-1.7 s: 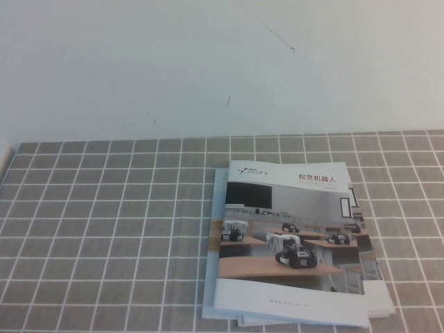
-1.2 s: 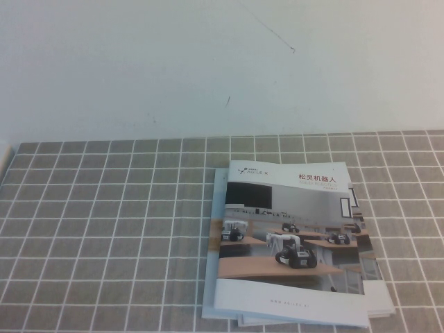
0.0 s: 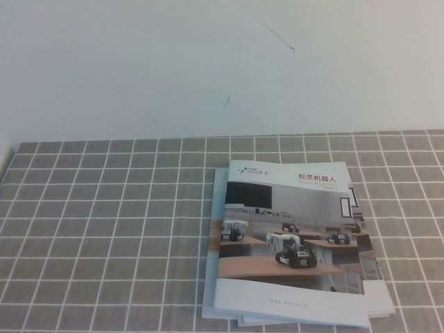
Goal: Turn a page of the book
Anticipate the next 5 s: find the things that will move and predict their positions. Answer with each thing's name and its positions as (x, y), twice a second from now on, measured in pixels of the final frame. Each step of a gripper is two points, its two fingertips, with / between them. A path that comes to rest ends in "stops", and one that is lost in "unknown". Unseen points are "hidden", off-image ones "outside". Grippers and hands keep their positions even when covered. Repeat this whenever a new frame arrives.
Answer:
robot's left gripper: outside outside (112, 159)/(112, 159) (213, 180)/(213, 180) (227, 224)/(227, 224) (226, 238)/(226, 238) (227, 236)/(227, 236) stops
robot's right gripper: outside outside outside (386, 215)/(386, 215) (348, 228)/(362, 229) (350, 204)/(366, 206) (338, 232)/(352, 238) (342, 240)/(358, 245) (344, 245)/(360, 249) (336, 237)/(350, 242) (346, 245)/(361, 248)

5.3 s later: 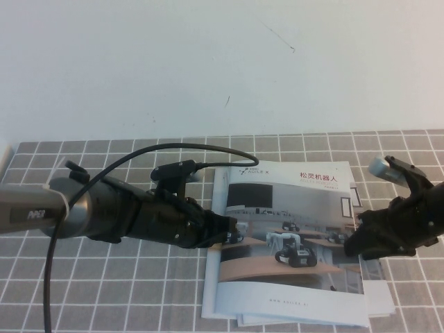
white robotics booklet: (290, 241) (290, 241) (290, 241) (292, 241) (296, 241) (298, 241) (298, 241) (296, 240) (286, 235) (284, 227) (285, 223)
robot's right gripper: (345, 253)/(361, 256) (330, 236)/(344, 241) (347, 255)/(361, 258) (338, 257)/(352, 259) (323, 243)/(336, 246) (354, 257)/(369, 257) (341, 241)/(356, 243) (352, 252)/(367, 253) (334, 242)/(347, 245) (321, 218)/(332, 221) (318, 202)/(328, 206)

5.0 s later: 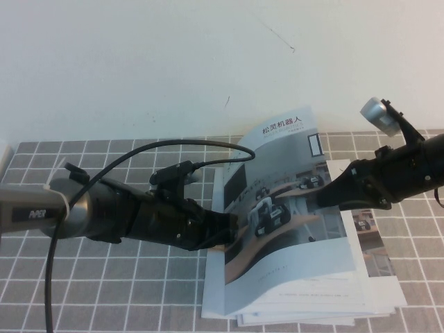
white robotics booklet: (285, 223) (286, 220) (287, 220) (287, 220) (287, 220) (286, 220) (285, 220) (283, 220) (269, 219) (255, 217) (240, 215)
robot's left gripper: (233, 237)/(233, 237) (235, 238)/(235, 238) (241, 239)/(241, 239) (248, 190)/(248, 190) (214, 188)/(214, 188) (267, 227)/(267, 227) (335, 252)/(335, 252) (290, 251)/(290, 251) (266, 235)/(266, 235) (226, 219)/(226, 219) (192, 201)/(192, 201)
robot's right gripper: (318, 202)/(328, 206) (299, 170)/(304, 176) (294, 169)/(299, 175) (283, 171)/(288, 177) (267, 170)/(272, 175) (257, 170)/(262, 174) (252, 163)/(257, 166) (252, 161)/(257, 164) (272, 178)/(277, 177) (296, 221)/(296, 221) (272, 258)/(272, 258)

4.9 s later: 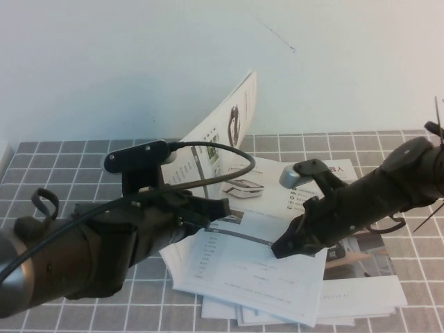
white robotics booklet: (243, 215) (231, 214) (231, 218) (250, 228) (265, 232) (266, 232) (266, 232) (266, 232) (266, 231) (261, 229) (256, 228)
white robotics booklet: (312, 239) (329, 243) (340, 246) (353, 241) (359, 237) (359, 237) (359, 237) (359, 237) (350, 236) (325, 230) (309, 225)
robot's left gripper: (197, 203)/(197, 203) (191, 200)/(191, 200) (189, 214)/(189, 214) (207, 257)/(207, 257) (229, 265)/(229, 265) (229, 265)/(229, 265) (229, 265)/(229, 265) (229, 267)/(229, 267) (229, 266)/(229, 266) (230, 266)/(230, 266) (241, 263)/(241, 263)
robot's right gripper: (275, 254)/(275, 254) (300, 274)/(300, 274) (310, 272)/(310, 272) (333, 271)/(333, 271) (357, 251)/(357, 251) outside outside (421, 244)/(421, 244) outside (396, 257)/(396, 257) (375, 180)/(375, 180)

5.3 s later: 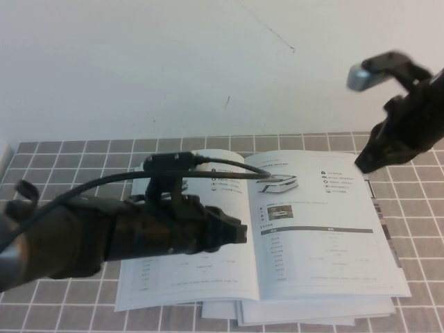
robot's left gripper: (239, 226)/(239, 226) (193, 227)/(193, 227) outside (25, 249)/(25, 249) (31, 248)/(31, 248) outside outside outside stops
robot's right gripper: (361, 165)/(361, 165) outside outside outside outside outside outside outside outside outside outside

